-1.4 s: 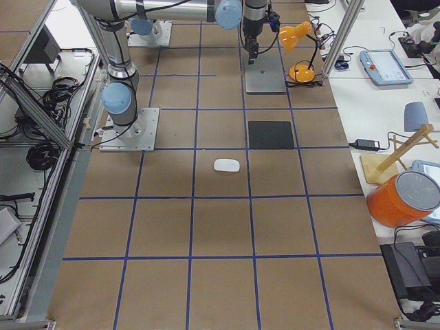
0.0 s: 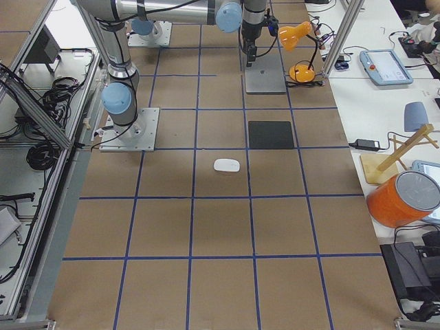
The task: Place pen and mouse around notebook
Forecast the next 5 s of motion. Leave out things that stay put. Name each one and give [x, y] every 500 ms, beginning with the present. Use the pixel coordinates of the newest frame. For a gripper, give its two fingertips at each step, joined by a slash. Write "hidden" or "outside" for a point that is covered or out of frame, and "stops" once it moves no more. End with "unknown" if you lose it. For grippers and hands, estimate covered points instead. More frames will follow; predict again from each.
white computer mouse: [227, 165] [227, 165] [227, 165] [227, 165] [227, 165] [227, 165] [227, 165] [227, 165] [227, 165] [238, 156] [266, 130]
robot's left gripper: outside outside outside outside outside/[230, 6] [229, 4]/[230, 11] [228, 7]/[229, 13] [228, 10]/[229, 14] [228, 10]/[229, 13] [228, 11]/[229, 12] [231, 7]/[231, 9]
robot's right gripper: [245, 53]/[249, 66] [246, 54]/[249, 67] [245, 60]/[247, 74] [245, 99]/[245, 116] [237, 139]/[237, 155] [230, 153]/[229, 170] [226, 157]/[225, 173] [226, 158]/[224, 173] [227, 160]/[226, 170] [240, 151]/[239, 161] [263, 126]/[265, 136]

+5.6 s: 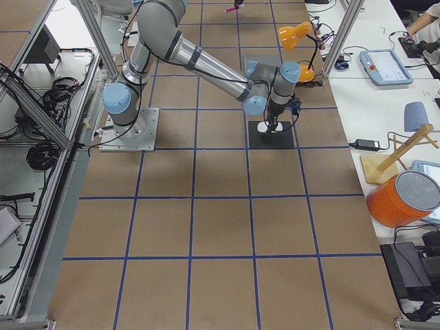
pink pen: [234, 8] [239, 22] [237, 37] [234, 52] [232, 63] [229, 69] [228, 72] stops
robot's left gripper: [237, 7]/[237, 9] [242, 18]/[243, 19] [241, 35]/[243, 36] [237, 50]/[239, 51] [232, 60]/[234, 61] [229, 67]/[232, 67] [228, 69]/[230, 69] [226, 68]/[232, 69] [228, 57]/[242, 62] [241, 34]/[249, 42] [245, 9]/[249, 19]
robot's right gripper: [268, 123]/[269, 132] [267, 122]/[267, 133] [271, 119]/[271, 133] [276, 103]/[277, 117] [264, 65]/[266, 80] [248, 50]/[250, 65] [247, 48]/[248, 62] [246, 48]/[247, 61] [246, 50]/[247, 63] [246, 50]/[247, 64] [243, 47]/[243, 61]

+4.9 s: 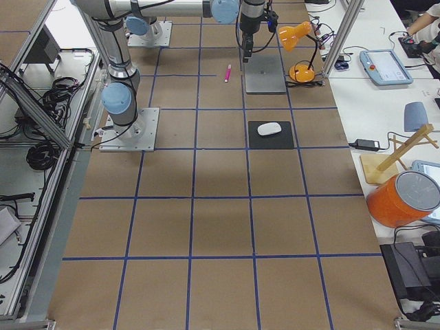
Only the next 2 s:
robot's left gripper: [245, 15]/[250, 24] outside/[243, 4] outside outside outside

